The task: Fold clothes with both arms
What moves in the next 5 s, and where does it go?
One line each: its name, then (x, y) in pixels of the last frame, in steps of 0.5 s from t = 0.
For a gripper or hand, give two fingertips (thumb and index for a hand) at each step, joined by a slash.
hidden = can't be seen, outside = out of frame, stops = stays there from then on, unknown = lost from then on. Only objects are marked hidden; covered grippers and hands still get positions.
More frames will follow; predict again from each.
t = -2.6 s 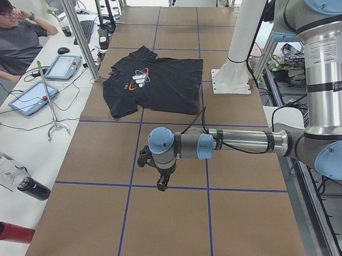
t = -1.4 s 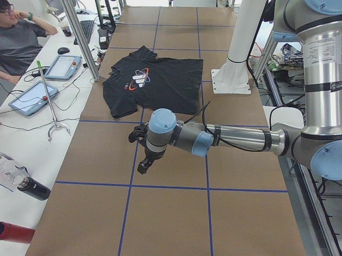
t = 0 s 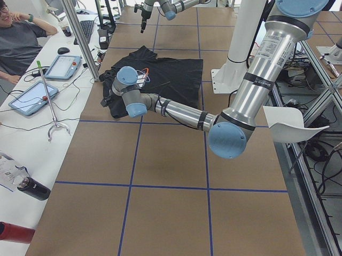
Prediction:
robot's right gripper: (142, 31)/(142, 26) (142, 42)/(143, 37) (144, 46)/(144, 42) (143, 47)/(144, 44) (142, 45)/(142, 45) (138, 45)/(138, 45) (134, 49)/(134, 49) (133, 57)/(133, 57) (135, 62)/(135, 61) (134, 62)/(138, 58) (137, 46)/(139, 40)

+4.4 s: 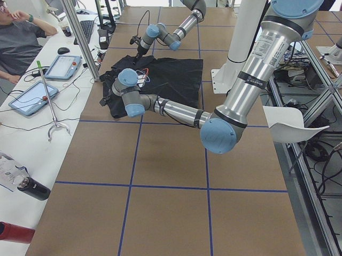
robot's left gripper: (104, 104)/(117, 97) (108, 103)/(119, 94) (107, 104)/(115, 94) (100, 105)/(108, 95) (101, 109)/(109, 100) (106, 114)/(113, 105) (110, 118)/(116, 109) (114, 117)/(117, 111) (116, 115)/(118, 112) (117, 108)/(117, 108) (119, 97)/(119, 97)
robot's right gripper: (134, 63)/(137, 60) (136, 50)/(139, 44) (142, 31)/(143, 26) (151, 20)/(151, 15) (154, 17)/(154, 12) stops

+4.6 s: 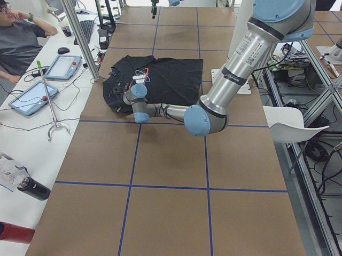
hand on the right: (15, 19)/(12, 14) (15, 18)/(12, 14) (15, 18)/(12, 14) (15, 18)/(12, 13) (15, 19)/(11, 13) (15, 19)/(10, 12) (16, 19)/(11, 11) (18, 19)/(13, 10) (21, 16)/(16, 9) (25, 12)/(20, 7) (30, 9)/(25, 4)
robot's left gripper: (117, 108)/(117, 108) (120, 96)/(120, 95) (129, 83)/(129, 83) (129, 83)/(129, 80) (132, 83)/(136, 74) (147, 77)/(153, 67) (156, 86)/(162, 75) (172, 102)/(177, 91) (185, 110)/(188, 99) (195, 112)/(197, 102) (197, 111)/(198, 104)
robot's right gripper: (154, 17)/(153, 12) (154, 17)/(153, 12) (154, 17)/(153, 12) (154, 17)/(153, 12) (154, 18)/(154, 14) (162, 23)/(162, 19) (174, 34)/(175, 30) (188, 43)/(188, 38) (192, 45)/(192, 40) stops

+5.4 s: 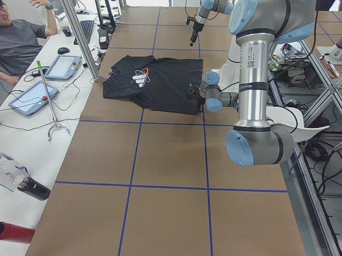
hand on the right: (34, 6)/(29, 2) (26, 11)/(21, 8) (18, 17)/(13, 13) (15, 19)/(11, 14) stops
robot's right gripper: (191, 45)/(191, 40) (191, 45)/(191, 40) (191, 45)/(191, 40) (191, 45)/(191, 40) (191, 46)/(191, 41) (194, 53)/(194, 48) (199, 58)/(199, 54) (202, 59)/(202, 56) stops

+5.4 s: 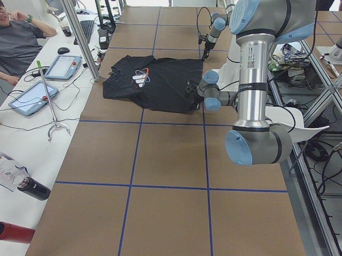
black printed T-shirt: (157, 83) (157, 83) (157, 83) (162, 81) (170, 79) (178, 77) (175, 78) (171, 79) (170, 79) (168, 79) (167, 79)
robot's left gripper: (193, 107)/(193, 107) (193, 106)/(193, 106) (193, 106)/(193, 106) (189, 100)/(189, 100) (187, 85)/(188, 85) (213, 67)/(213, 67) (200, 75)/(200, 75) (172, 78)/(172, 78) (156, 74)/(156, 74) (146, 83)/(146, 82) (140, 88)/(140, 88)
robot's right gripper: (203, 60)/(203, 58) (203, 62)/(203, 61) (201, 60)/(201, 60) (196, 54)/(196, 53) (205, 44)/(205, 44) (227, 35)/(227, 35) (211, 37)/(211, 37) (190, 35)/(191, 35) (177, 33)/(177, 32) (168, 35)/(169, 35) (165, 41)/(165, 41)

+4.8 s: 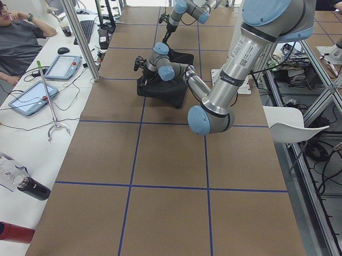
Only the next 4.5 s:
robot's left gripper: (141, 87)/(141, 87) (139, 87)/(139, 87) (137, 92)/(137, 92) (135, 93)/(136, 92) (138, 89)/(142, 82) (151, 95)/(158, 86) (164, 107)/(171, 97) (175, 106)/(180, 97) (178, 105)/(180, 100) (177, 102)/(177, 102)
robot's right gripper: (166, 40)/(166, 40) (164, 41)/(164, 41) (163, 42)/(163, 42) (161, 44)/(162, 43) (160, 44)/(162, 37) (161, 43)/(163, 37) (167, 41)/(167, 35) stops

